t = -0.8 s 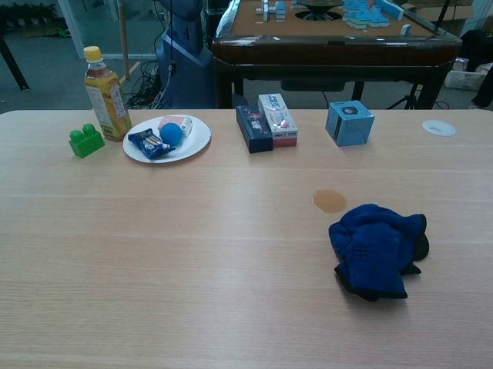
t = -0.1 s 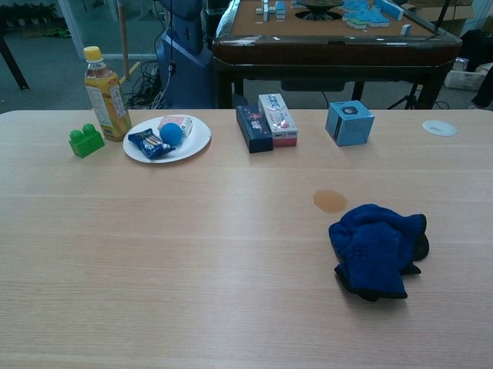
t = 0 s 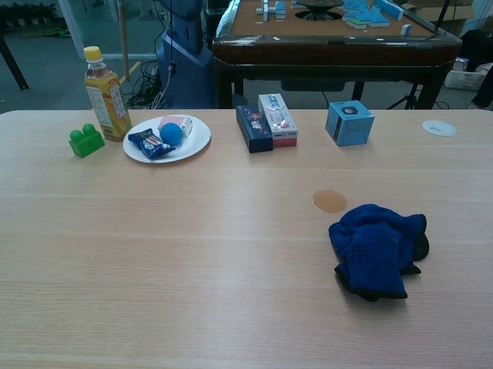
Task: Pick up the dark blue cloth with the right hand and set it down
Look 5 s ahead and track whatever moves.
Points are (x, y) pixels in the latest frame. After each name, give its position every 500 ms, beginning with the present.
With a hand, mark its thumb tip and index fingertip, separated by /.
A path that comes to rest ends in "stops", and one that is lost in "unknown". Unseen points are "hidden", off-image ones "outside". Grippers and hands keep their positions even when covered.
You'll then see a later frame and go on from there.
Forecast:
dark blue cloth: (377, 249) (377, 249) (376, 251) (367, 258) (358, 258) (359, 246) (349, 200) (330, 188) (318, 197) (332, 195) (328, 197)
right robot hand: outside (451, 228)/(405, 161) (414, 257)/(370, 194) (383, 278)/(336, 215) (362, 278)/(329, 227) (352, 259)/(337, 222) (338, 210)/(330, 177) (319, 198)/(311, 168) (306, 207)/(297, 179) (318, 204)/(311, 177) (314, 208)/(305, 182)

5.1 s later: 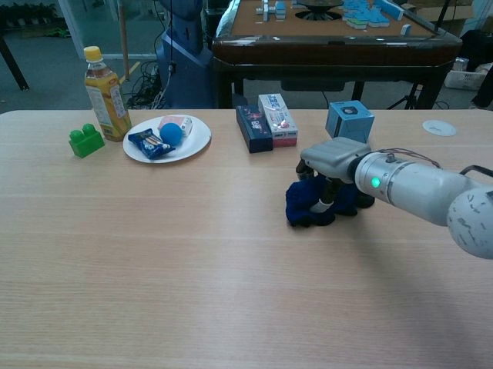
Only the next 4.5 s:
dark blue cloth: (326, 198) (309, 208) (325, 200) (332, 206) (304, 225) (307, 207) (290, 229) (310, 238) (307, 263) (296, 286)
right robot hand: (312, 210)/(303, 183) (295, 220)/(285, 193) (311, 210)/(303, 184) (317, 216)/(307, 190) (289, 237)/(277, 210) (291, 217)/(282, 191) (275, 241)/(263, 213) (301, 251)/(283, 218) (327, 258)/(285, 211) (364, 238)/(305, 162)

